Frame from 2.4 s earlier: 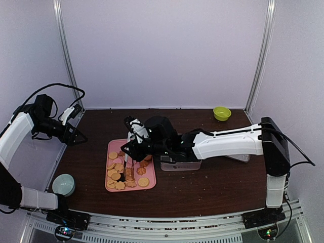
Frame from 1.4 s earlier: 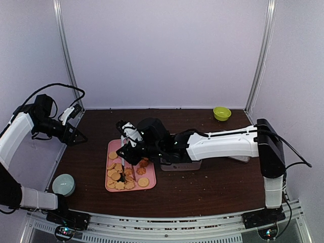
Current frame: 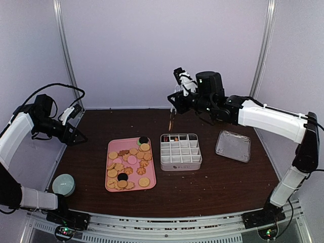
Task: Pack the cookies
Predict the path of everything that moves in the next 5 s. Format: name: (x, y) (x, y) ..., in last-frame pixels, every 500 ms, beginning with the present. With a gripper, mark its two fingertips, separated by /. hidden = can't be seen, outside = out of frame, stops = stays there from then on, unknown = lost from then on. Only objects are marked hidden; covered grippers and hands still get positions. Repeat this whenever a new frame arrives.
metal tongs with white handle: (174, 108) (179, 113) (183, 117) (182, 115) (182, 118) (182, 122) (180, 123) (180, 122) (181, 120) (162, 134) (137, 153)
tan cookie: (170, 127) (178, 132) (184, 135) (182, 133) (185, 134) (187, 136) (187, 137) (186, 138) stops
robot's right gripper: (168, 99)/(172, 97) (180, 107)/(184, 105) (179, 109)/(183, 108) (177, 107)/(180, 105) (175, 109)/(178, 107) (175, 119)/(177, 115) (173, 122)/(175, 118) (173, 121)/(176, 116) (174, 116)/(176, 111) (149, 117)/(152, 112) (123, 149)/(127, 144)

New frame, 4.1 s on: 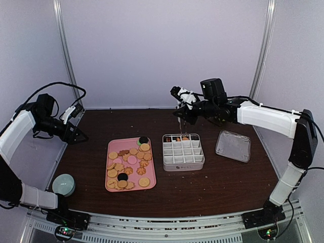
metal tongs with white handle: (181, 120) (156, 139) (130, 159) (122, 164) (118, 166) (118, 165) (119, 163) (126, 157) (132, 152) (132, 160) (131, 162)
round golden-brown cookie: (123, 184) (123, 184) (123, 184) (123, 184) (123, 183) (124, 181) (126, 179) (130, 178) (135, 179) stops
robot's right gripper: (173, 113)/(176, 109) (136, 126)/(139, 120) (120, 153)/(125, 148) (112, 161)/(117, 155) (109, 162)/(113, 156) (108, 163)/(112, 157) (108, 156)/(111, 151) (118, 143)/(122, 139) (125, 143)/(128, 140) (123, 154)/(127, 149) (122, 155)/(127, 149)

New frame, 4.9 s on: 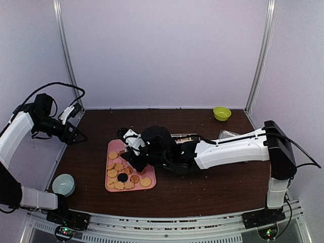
metal tongs with white handle: (131, 162) (130, 162) (129, 163) (127, 164) (123, 161) (125, 162) (129, 161) (134, 158) (131, 159) (128, 159) (127, 158)
robot's right gripper: (122, 155)/(127, 149) (118, 153)/(123, 147) (120, 157)/(125, 150) (117, 162)/(122, 155) (115, 156)/(119, 149) (116, 158)/(121, 152) (124, 154)/(129, 148) (124, 152)/(129, 147) (121, 154)/(126, 149) (120, 154)/(126, 148) (118, 151)/(124, 145)

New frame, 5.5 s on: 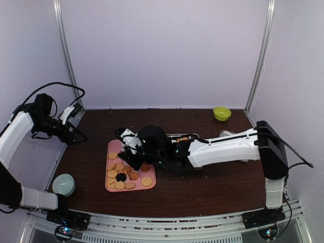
metal tongs with white handle: (128, 160) (128, 160) (147, 131) (185, 118) (195, 118) (194, 119) (194, 119) (195, 117) (195, 116) (195, 117) (189, 118)
round golden-brown cookie: (134, 176) (134, 176) (147, 149) (185, 135) (195, 135) (195, 136) stops
robot's right gripper: (120, 155)/(125, 149) (119, 154)/(124, 149) (132, 125)/(137, 120) (186, 105)/(191, 102) (190, 107)/(195, 104) (189, 109)/(195, 107) (188, 110)/(194, 107) (189, 105)/(195, 102) (189, 103)/(194, 101) (190, 106)/(196, 104) (189, 108)/(194, 106)

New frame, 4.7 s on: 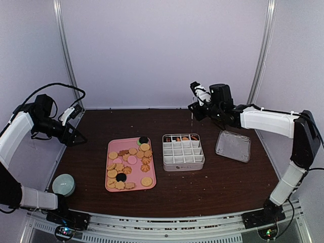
metal tongs with white handle: (195, 117) (185, 118) (176, 119) (144, 134) (113, 148) (108, 148) (109, 144) (110, 143) (110, 143) (110, 143) (107, 143)
robot's left gripper: (79, 135)/(87, 141) (80, 135)/(87, 141) (79, 135)/(86, 141) (79, 138)/(86, 145) (78, 140)/(86, 148) (77, 141)/(85, 149) (81, 146)/(88, 151) (94, 138)/(102, 139) (100, 144)/(106, 142) (104, 143)/(109, 142) (107, 141)/(108, 141)
robot's right gripper: (189, 107)/(194, 104) (188, 107)/(193, 104) (167, 111)/(172, 107) (110, 148)/(115, 141) (98, 143)/(105, 137) (99, 138)/(107, 134) (104, 136)/(109, 133) (132, 132)/(139, 129) (149, 144)/(155, 142) (151, 151)/(157, 148) (152, 151)/(157, 148)

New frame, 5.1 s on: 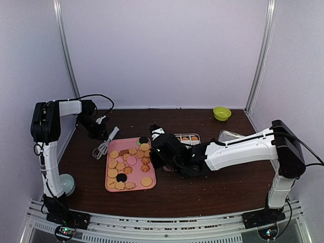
metal tongs with white handle: (106, 143) (108, 129) (108, 126) (107, 126) (109, 126) (113, 125) (115, 125) (112, 124) stops
robot's left gripper: (109, 140)/(109, 140) (115, 125)/(115, 125) (117, 124)/(117, 124) (117, 123)/(117, 123) (117, 125)/(116, 125) (118, 139)/(116, 140) (114, 138)/(113, 139) (111, 139)/(111, 139) stops
robot's right gripper: (151, 151)/(157, 149) (138, 135)/(151, 130) (126, 124)/(133, 121) (121, 117)/(124, 116) (121, 116)/(121, 116) (127, 112)/(127, 112) (129, 112)/(129, 112) (130, 114)/(138, 112) (145, 96)/(142, 105) (134, 109)/(140, 112) (123, 104)/(130, 104)

